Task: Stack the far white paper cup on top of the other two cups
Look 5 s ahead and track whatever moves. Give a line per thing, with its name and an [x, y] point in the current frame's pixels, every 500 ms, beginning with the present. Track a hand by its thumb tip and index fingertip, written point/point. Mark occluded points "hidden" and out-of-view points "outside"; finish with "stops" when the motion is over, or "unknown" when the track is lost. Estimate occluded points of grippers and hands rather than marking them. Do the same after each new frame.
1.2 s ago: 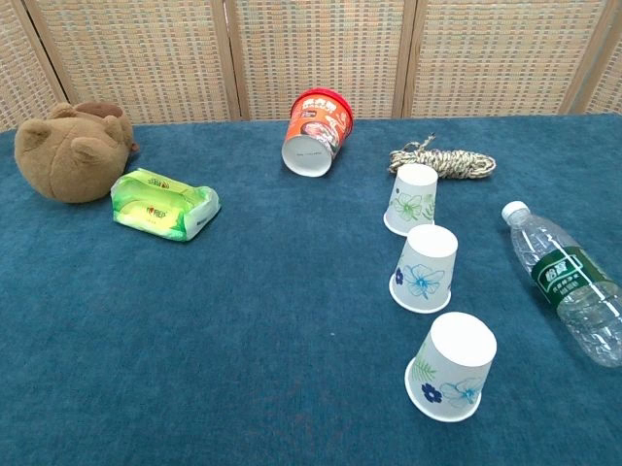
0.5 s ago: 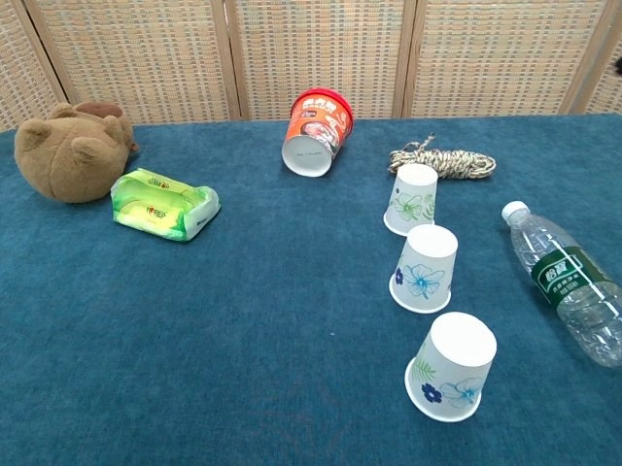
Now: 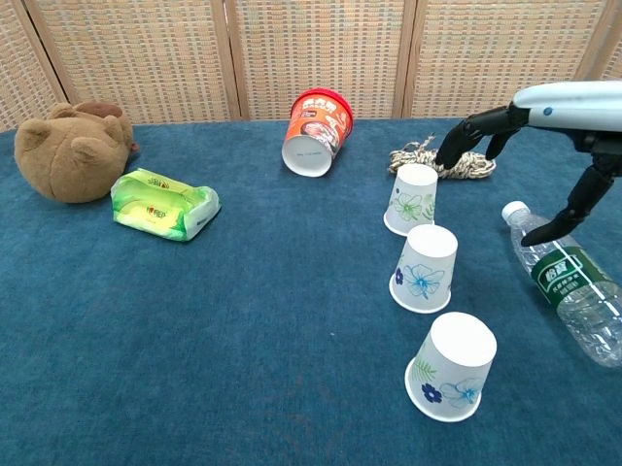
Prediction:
white paper cup with blue flower: [424, 269] [424, 269] [422, 270] [425, 291] [429, 299] stops
silver and black robot hand: [523, 243]/[445, 167] [478, 273]/[403, 208] [442, 274]/[399, 236] [442, 295]/[400, 263] [459, 310]/[378, 256] [471, 243]/[393, 166] [470, 175]/[409, 84] [428, 185]/[391, 116] [428, 194]/[403, 151] [417, 189]/[400, 160] [427, 183]/[404, 148]

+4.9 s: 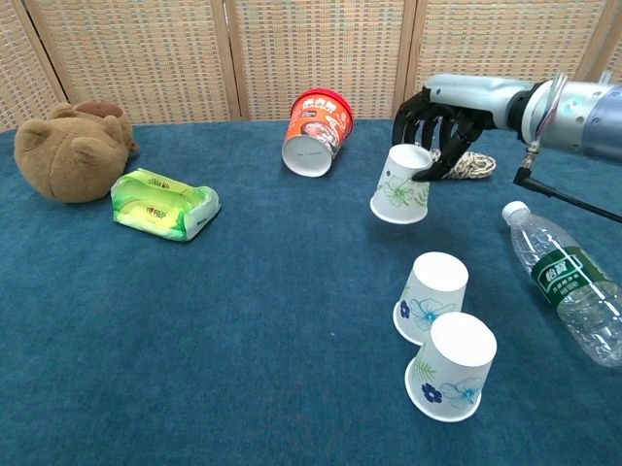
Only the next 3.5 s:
white paper cup with green flower: [402, 184] [450, 210] [466, 252] [462, 265] [466, 277] stops
silver and black robot hand: [414, 178]/[397, 146] [481, 204]/[436, 159] [503, 251]/[447, 199] [498, 266]/[441, 215] [504, 277]/[428, 212] [505, 272]/[411, 183] [575, 257]/[445, 108] outside

